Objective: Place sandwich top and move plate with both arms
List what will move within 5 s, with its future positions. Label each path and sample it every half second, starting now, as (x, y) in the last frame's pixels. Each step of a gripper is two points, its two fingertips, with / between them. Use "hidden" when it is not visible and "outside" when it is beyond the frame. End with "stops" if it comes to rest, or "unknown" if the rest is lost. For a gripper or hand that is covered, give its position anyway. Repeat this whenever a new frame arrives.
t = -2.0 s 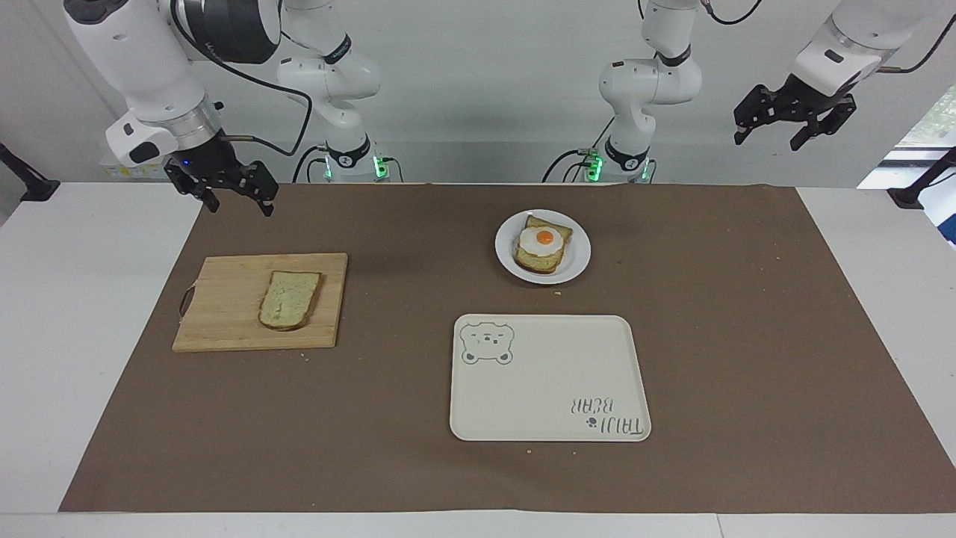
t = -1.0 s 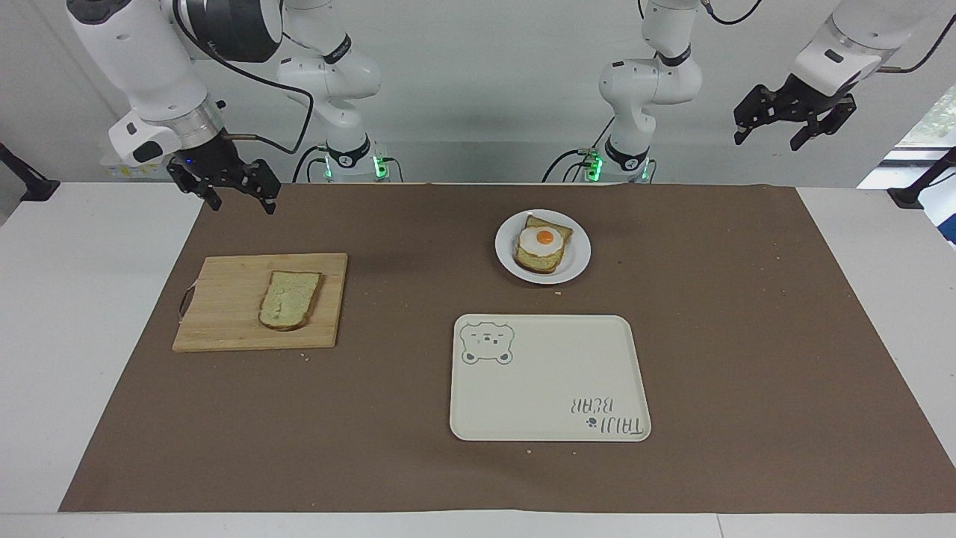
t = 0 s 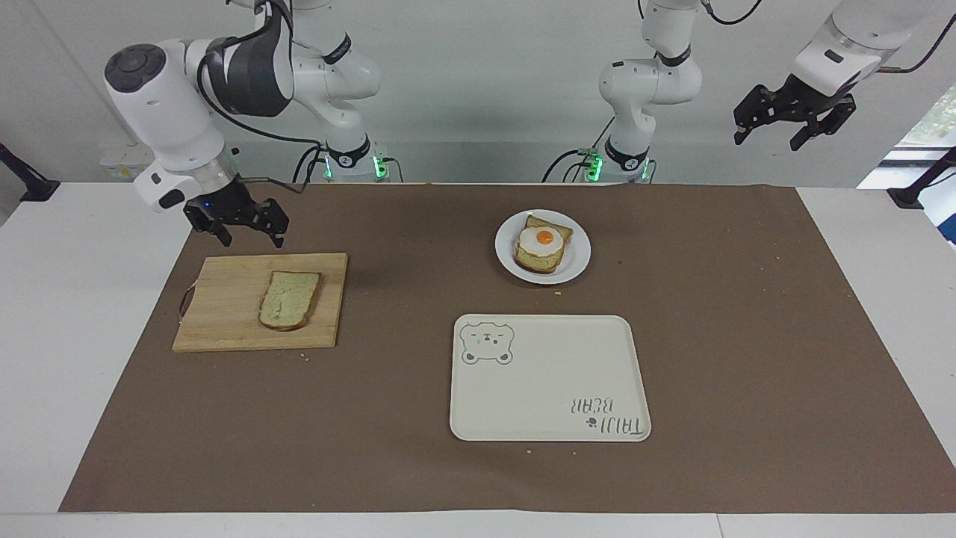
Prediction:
plain bread slice: (291, 299) (291, 299) (291, 299) (288, 299) (287, 295) (289, 288) (315, 280) (381, 275) (486, 246) (529, 237) (544, 242)
robot's right gripper: (229, 241)/(277, 242) (234, 280)/(276, 281) (252, 292)/(282, 293) (268, 294)/(275, 294) (268, 288)/(273, 288) (270, 286)/(275, 285) (307, 278)/(312, 277) (398, 264)/(404, 264) (476, 237)/(481, 237) (521, 231)/(526, 232) (520, 236)/(535, 240)

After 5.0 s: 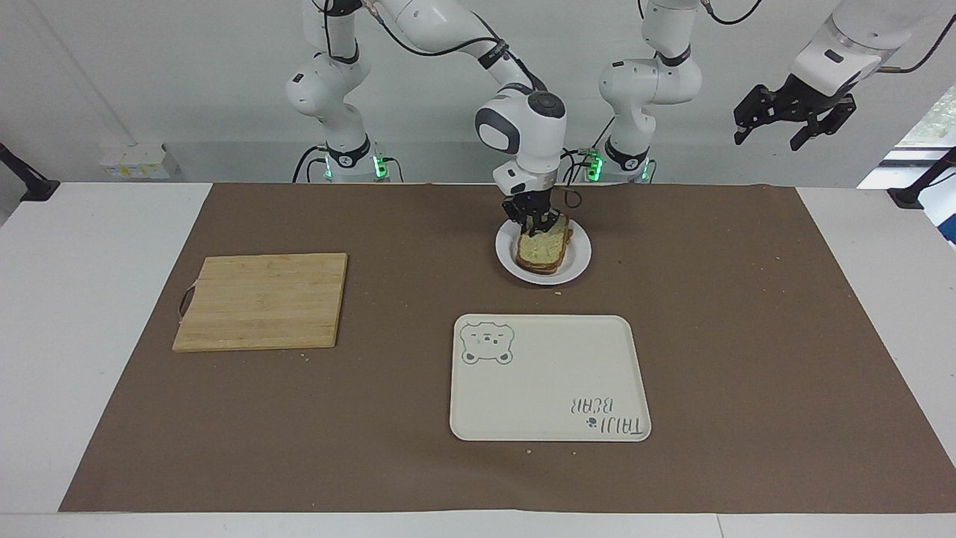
robot's left gripper: (741, 139)/(793, 144) (741, 139)/(793, 144) (741, 139)/(793, 144) (741, 139)/(793, 144) (741, 139)/(793, 144) (741, 139)/(793, 144) (741, 139)/(793, 144) (744, 133)/(794, 137) (703, 170)/(744, 181) (634, 216)/(660, 235) (602, 238)/(617, 253)
robot's right gripper: (521, 236)/(534, 240) (485, 225)/(524, 237) (385, 229)/(432, 236) (264, 229)/(315, 227) (207, 225)/(259, 224) (211, 220)/(263, 219) (215, 220)/(266, 219) (215, 218)/(266, 217) (211, 208)/(263, 207) stops

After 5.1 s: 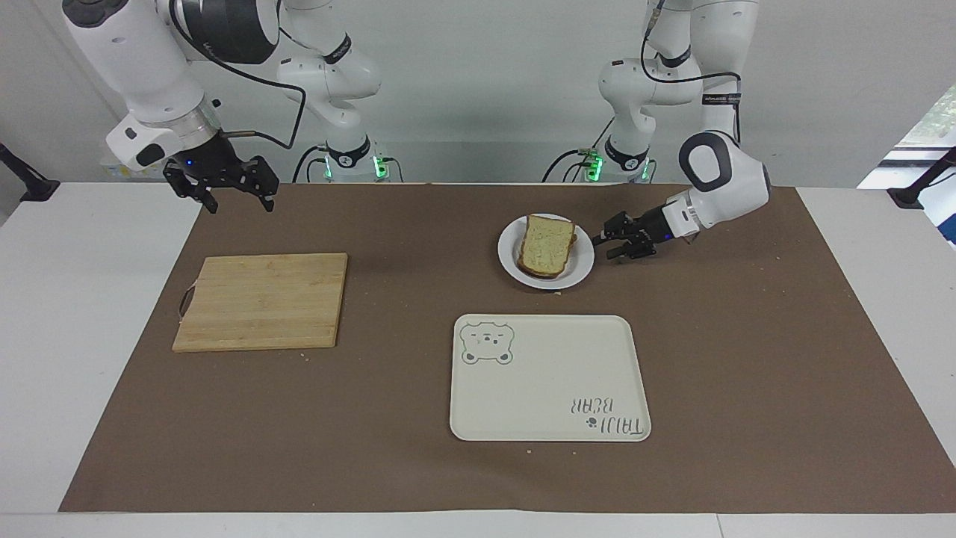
plain bread slice: (547, 245) (547, 245) (548, 246) (559, 260) (571, 325) (565, 376) stops
round white plate: (545, 251) (545, 251) (547, 252) (559, 266) (573, 333) (568, 382) stops
toast with fried egg: (545, 250) (545, 250) (547, 250) (559, 265) (572, 331) (566, 379) stops
robot's left gripper: (595, 244)/(609, 257) (582, 253)/(586, 257) (582, 246)/(583, 247) (613, 281)/(614, 282) (622, 338)/(622, 339) (602, 357)/(604, 358) (606, 349)/(620, 358) (631, 330)/(659, 344) (681, 299)/(720, 313) (736, 232)/(789, 242) (751, 153)/(809, 160)

